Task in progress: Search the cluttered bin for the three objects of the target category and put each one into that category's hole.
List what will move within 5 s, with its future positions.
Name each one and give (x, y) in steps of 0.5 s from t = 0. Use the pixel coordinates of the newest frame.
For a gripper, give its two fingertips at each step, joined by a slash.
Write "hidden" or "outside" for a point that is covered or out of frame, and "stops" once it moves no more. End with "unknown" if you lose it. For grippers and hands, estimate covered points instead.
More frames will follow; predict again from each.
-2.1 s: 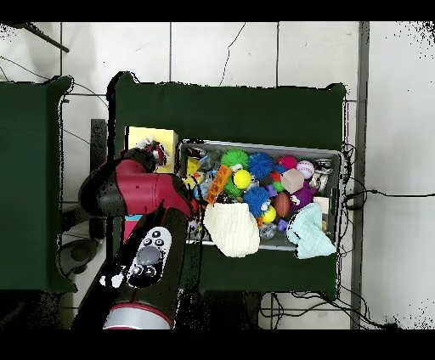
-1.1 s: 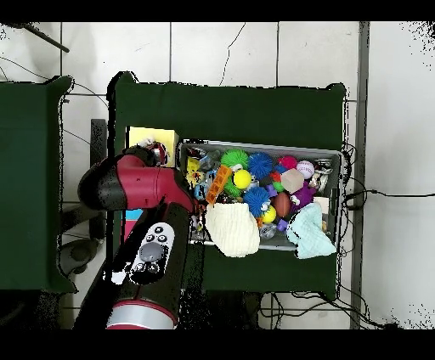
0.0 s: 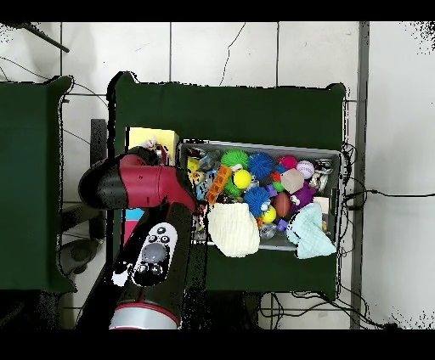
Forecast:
gripper: (158, 145)/(158, 145) (158, 146)/(158, 146) (158, 147)/(158, 147) (157, 149)/(157, 149) (153, 151)/(153, 151) (146, 152)/(146, 152) (141, 151)/(141, 151) (136, 148)/(136, 148) stops

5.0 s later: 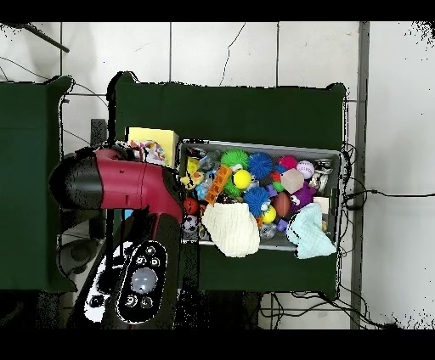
gripper: (133, 148)/(133, 148) (125, 148)/(141, 148) (125, 148)/(141, 148) (121, 155)/(136, 155) (110, 162)/(127, 161) (102, 156)/(121, 155) (127, 148)/(147, 148) (160, 155)/(179, 156) (167, 157)/(167, 157) (164, 156)/(164, 156) (165, 151)/(165, 151)

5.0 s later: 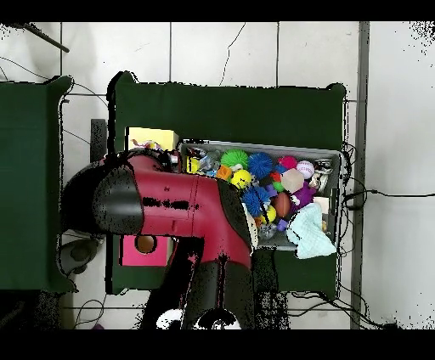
gripper: (165, 151)/(165, 151) (166, 145)/(166, 145) (168, 144)/(168, 144) (163, 141)/(163, 141) (150, 148)/(150, 148) (150, 157)/(150, 157) (152, 159)/(152, 159) (156, 167)/(156, 167) (157, 169)/(157, 169) (156, 168)/(156, 168) (150, 165)/(150, 165)

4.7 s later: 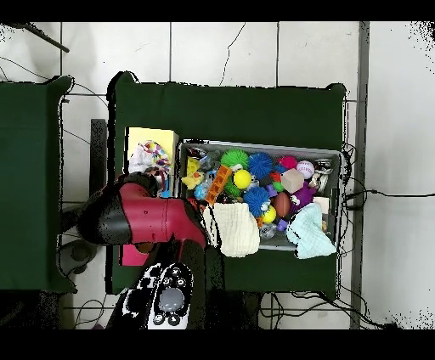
gripper: (155, 168)/(155, 168) (144, 162)/(144, 162) (131, 152)/(131, 152) (142, 147)/(142, 147) (170, 141)/(170, 141) (165, 151)/(165, 151) (154, 154)/(154, 154) (154, 155)/(154, 155) (153, 155)/(153, 155) (148, 165)/(148, 165) (143, 165)/(143, 165)

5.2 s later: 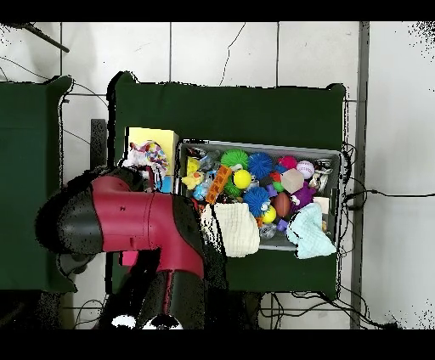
gripper: (143, 165)/(143, 165) (146, 158)/(146, 158) (150, 161)/(150, 161) (153, 165)/(153, 165) (151, 170)/(151, 170) (144, 173)/(144, 173) (142, 175)/(142, 175) (143, 175)/(143, 175) (146, 171)/(146, 171) (154, 169)/(154, 169) (155, 168)/(155, 168)

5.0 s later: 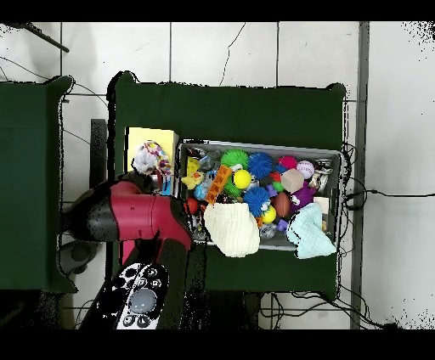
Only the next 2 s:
gripper: (155, 168)/(155, 168) (148, 158)/(148, 158) (140, 147)/(140, 147) (144, 144)/(144, 144) (161, 140)/(161, 140)

